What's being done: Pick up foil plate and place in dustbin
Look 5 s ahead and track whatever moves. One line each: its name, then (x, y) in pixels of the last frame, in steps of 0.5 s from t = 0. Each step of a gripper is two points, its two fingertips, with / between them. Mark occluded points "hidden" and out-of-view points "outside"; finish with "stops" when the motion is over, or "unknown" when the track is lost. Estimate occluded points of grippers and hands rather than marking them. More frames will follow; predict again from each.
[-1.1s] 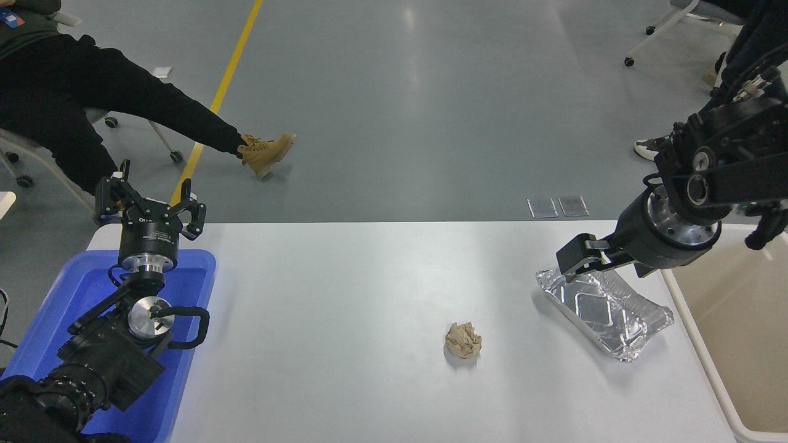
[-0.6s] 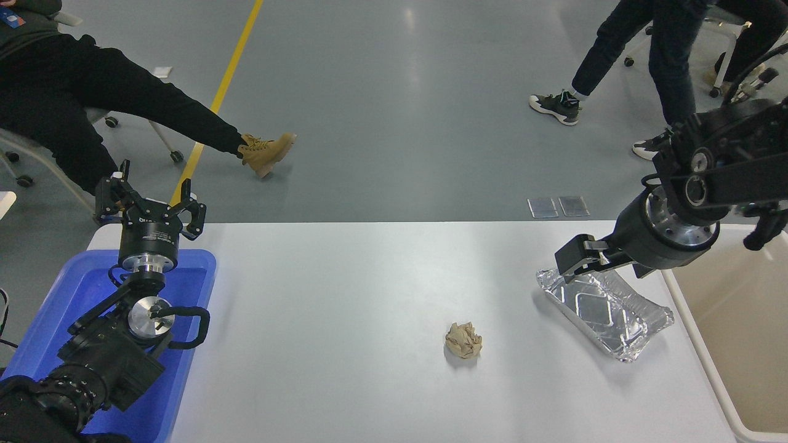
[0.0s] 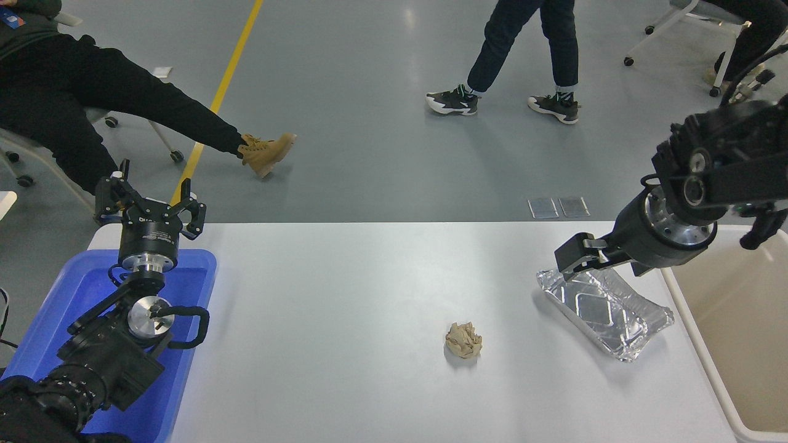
silver aluminium foil tray: (603, 303) (603, 303) (603, 303) (603, 303) (603, 303) (603, 303) (595, 315) (598, 300) (629, 249) (669, 195) (734, 106)
robot's right gripper: (573, 270)/(637, 267) (611, 262)/(672, 267) (626, 292)/(681, 313) (635, 300)/(683, 332) (635, 313)/(676, 342) (639, 324)/(664, 342) (651, 340)/(651, 340) (650, 330)/(650, 330) (695, 268)/(695, 268) (735, 204)/(735, 204) outside

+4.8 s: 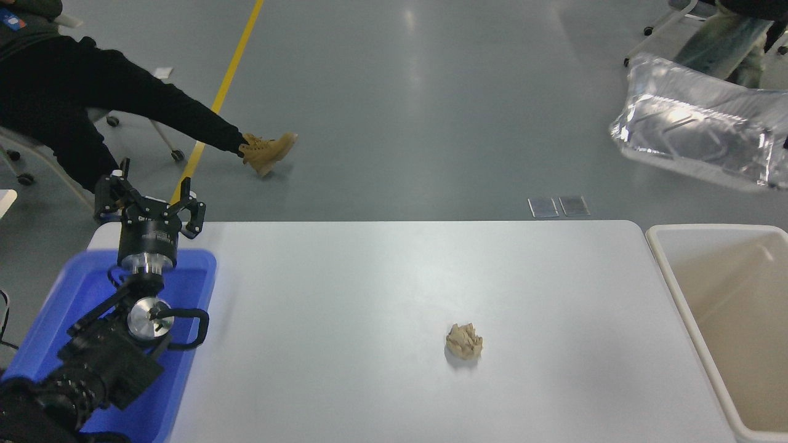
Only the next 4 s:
silver aluminium foil tray: (705, 124) (782, 74) (779, 189) (774, 274) (742, 329) hidden hidden hidden hidden
robot's right gripper: (783, 150)/(783, 150) outside outside outside outside outside outside (682, 129)/(721, 166) (608, 177)/(667, 194)

